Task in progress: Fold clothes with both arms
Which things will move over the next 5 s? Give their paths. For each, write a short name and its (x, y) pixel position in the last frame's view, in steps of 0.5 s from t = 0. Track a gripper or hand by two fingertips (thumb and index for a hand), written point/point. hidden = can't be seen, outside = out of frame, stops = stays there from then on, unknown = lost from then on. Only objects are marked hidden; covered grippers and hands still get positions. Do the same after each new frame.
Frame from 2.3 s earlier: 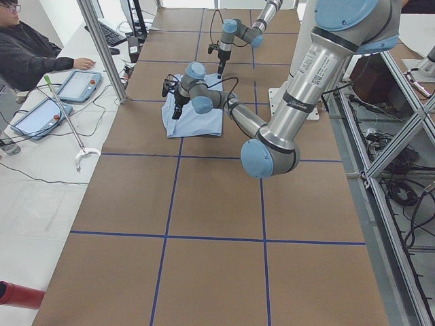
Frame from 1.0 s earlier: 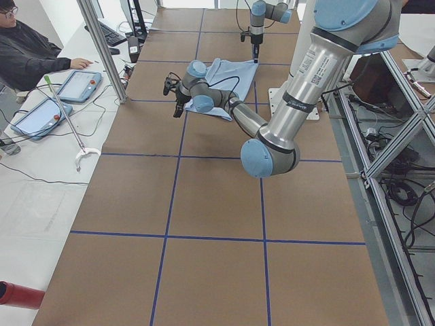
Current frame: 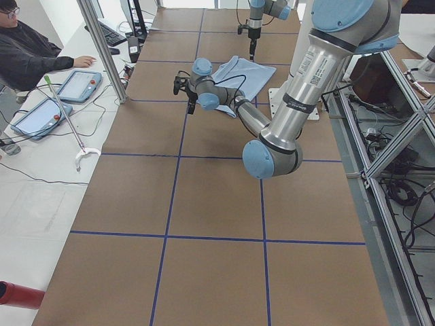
light blue cloth: (235, 85) (235, 85) (235, 85) (235, 85) (235, 85) (229, 89) (224, 93) (217, 97) (206, 100) (203, 100) (202, 101)
hand on the right: (90, 58)/(97, 60) (93, 55)/(100, 58) (89, 56)/(96, 58) (83, 57)/(90, 59) (78, 58)/(85, 59) (77, 55)/(83, 56) (77, 51)/(82, 53) (77, 49)/(82, 52) (82, 55)/(88, 58) (81, 57)/(88, 59) (81, 58)/(89, 60)
robot's left gripper: (189, 113)/(191, 99) (220, 113)/(217, 99) (235, 118)/(229, 106) (240, 120)/(233, 109) (238, 117)/(234, 109) (235, 114)/(235, 114) (218, 117)/(218, 117) (189, 120)/(189, 120) (167, 114)/(167, 114) (160, 111)/(160, 110) (159, 113)/(160, 102)
robot's right gripper: (252, 61)/(253, 57) (226, 51)/(228, 48) (219, 52)/(220, 48) (217, 52)/(218, 48) (217, 52)/(218, 47) (217, 52)/(218, 47) (216, 52)/(218, 47) (216, 52)/(218, 48) (216, 52)/(218, 48) (216, 53)/(218, 48) (215, 58)/(217, 52)

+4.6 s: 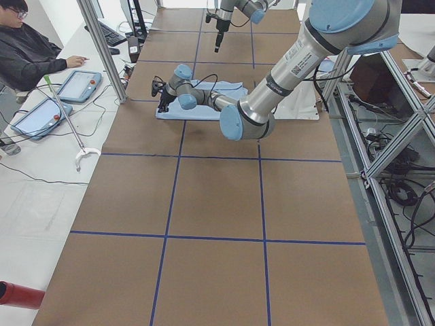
hand on the right: (81, 58)/(88, 59) (81, 58)/(89, 60) (81, 58)/(89, 60) (79, 58)/(86, 61) (81, 56)/(88, 58) (83, 53)/(90, 55) (82, 53)/(89, 55) (81, 54)/(88, 55) (80, 54)/(87, 55) (74, 54)/(81, 56) (68, 55)/(75, 58)
robot's left gripper: (160, 112)/(160, 109) (161, 114)/(163, 102) (172, 112)/(174, 98) (175, 110)/(178, 96) (176, 111)/(179, 97) stops
robot's right gripper: (216, 53)/(218, 48) (215, 61)/(217, 55) (219, 77)/(219, 68) (232, 88)/(229, 77) (239, 91)/(235, 83) (241, 90)/(236, 83) (240, 90)/(236, 83) (239, 87)/(238, 86) (239, 86)/(239, 85) (241, 88)/(239, 84) (243, 89)/(240, 84)

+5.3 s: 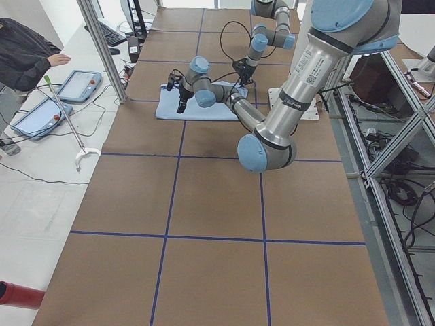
light blue cloth: (202, 101) (202, 101) (203, 99) (205, 98) (208, 97) stops
hand on the right: (64, 55)/(71, 58) (62, 56)/(69, 60) (47, 61)/(52, 66) (41, 62)/(45, 68) (38, 63)/(41, 69) (35, 64)/(37, 70) stops
robot's left gripper: (178, 113)/(181, 99) (178, 112)/(181, 99) (179, 113)/(182, 99) (178, 115)/(181, 101) (178, 114)/(181, 101) (179, 112)/(182, 99) (180, 104)/(184, 90) (180, 101)/(184, 87) stops
robot's right gripper: (242, 88)/(240, 85) (239, 84)/(239, 83) (240, 78)/(240, 78) (245, 72)/(245, 71) (237, 74)/(236, 67) (227, 77)/(225, 67) (221, 79)/(218, 69) (226, 82)/(223, 72) (230, 80)/(227, 70) stops

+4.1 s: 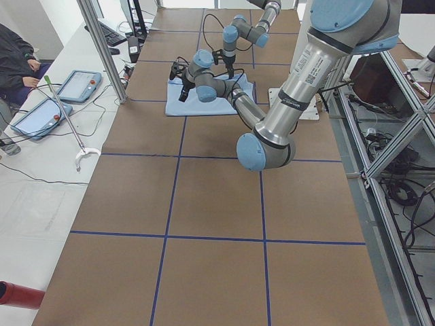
robot's left gripper: (180, 100)/(184, 86) (180, 100)/(184, 86) (180, 99)/(185, 85) (181, 99)/(185, 84) (180, 98)/(185, 84) (181, 98)/(185, 84) (182, 100)/(186, 85) (209, 103)/(207, 88) (242, 109)/(235, 97) (256, 113)/(248, 102) (258, 113)/(251, 103)
robot's right gripper: (231, 79)/(227, 69) (232, 79)/(229, 69) (233, 80)/(229, 70) (231, 79)/(227, 69) (226, 76)/(223, 65) (220, 72)/(217, 61) (213, 72)/(210, 62) (217, 69)/(214, 61) (221, 65)/(220, 58) stops

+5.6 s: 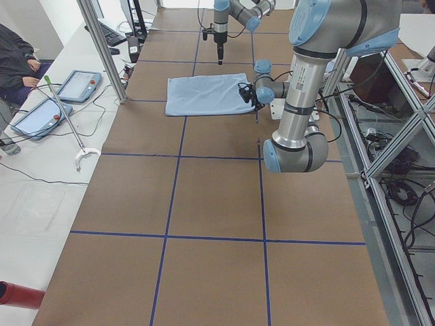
robot's left gripper: (256, 111)/(253, 106) (254, 108)/(254, 108) (255, 106)/(255, 105) (255, 105)/(255, 105) (256, 103)/(256, 103) stops
robot's right gripper: (220, 65)/(220, 58) (220, 65)/(220, 58) (226, 71)/(228, 64) (237, 81)/(242, 74) (244, 86)/(249, 78) (246, 87)/(251, 79) (248, 88)/(253, 80) (249, 89)/(254, 81) (249, 89)/(253, 82) (249, 89)/(253, 83) (250, 87)/(250, 86)

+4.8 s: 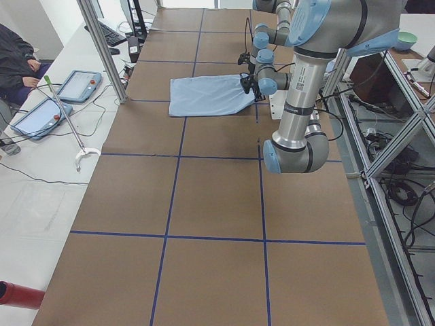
light blue cloth: (212, 96) (215, 96) (217, 97) (220, 97) (219, 99) (218, 100) (211, 100) (204, 100) stops
robot's left gripper: (256, 101)/(256, 101) (256, 101)/(256, 100) (257, 100)/(256, 100) (267, 93)/(266, 93) (270, 92)/(270, 91) (244, 93)/(244, 92) (220, 96)/(220, 95) (187, 107)/(187, 106) (168, 116)/(167, 104) stops
robot's right gripper: (249, 88)/(251, 85) (249, 87)/(249, 86) (249, 84)/(249, 84) (254, 78)/(255, 78) (257, 80)/(258, 79) (237, 81)/(238, 81) (215, 83)/(215, 83) (190, 86)/(190, 85) (176, 81)/(182, 76) (182, 82)/(189, 75) (192, 89)/(196, 79)

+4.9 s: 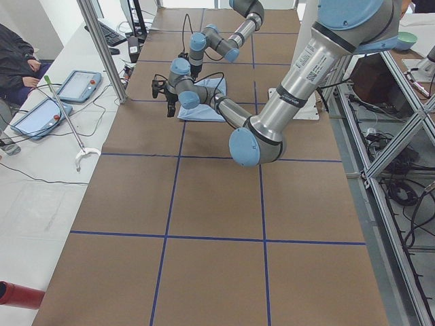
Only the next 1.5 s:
robot's right gripper: (192, 88)/(196, 78) (193, 91)/(196, 79) (194, 89)/(196, 77) (190, 81)/(190, 68)

